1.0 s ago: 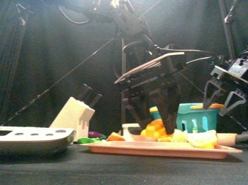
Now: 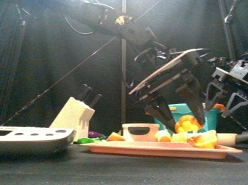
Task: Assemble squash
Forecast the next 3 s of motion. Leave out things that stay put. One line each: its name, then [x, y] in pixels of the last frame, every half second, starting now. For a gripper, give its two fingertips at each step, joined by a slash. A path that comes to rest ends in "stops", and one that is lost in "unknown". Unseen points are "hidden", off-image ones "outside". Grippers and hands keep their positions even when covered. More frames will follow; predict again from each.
orange toy squash top half: [188, 126] [192, 127] [197, 128] [200, 129] [200, 131] [198, 131] [195, 131]
left gripper: [175, 131]/[203, 125] [180, 133]/[208, 126] [184, 135]/[213, 127] [187, 137]/[216, 128] [187, 139]/[216, 130] [186, 139]/[214, 131] [183, 139]/[211, 131]

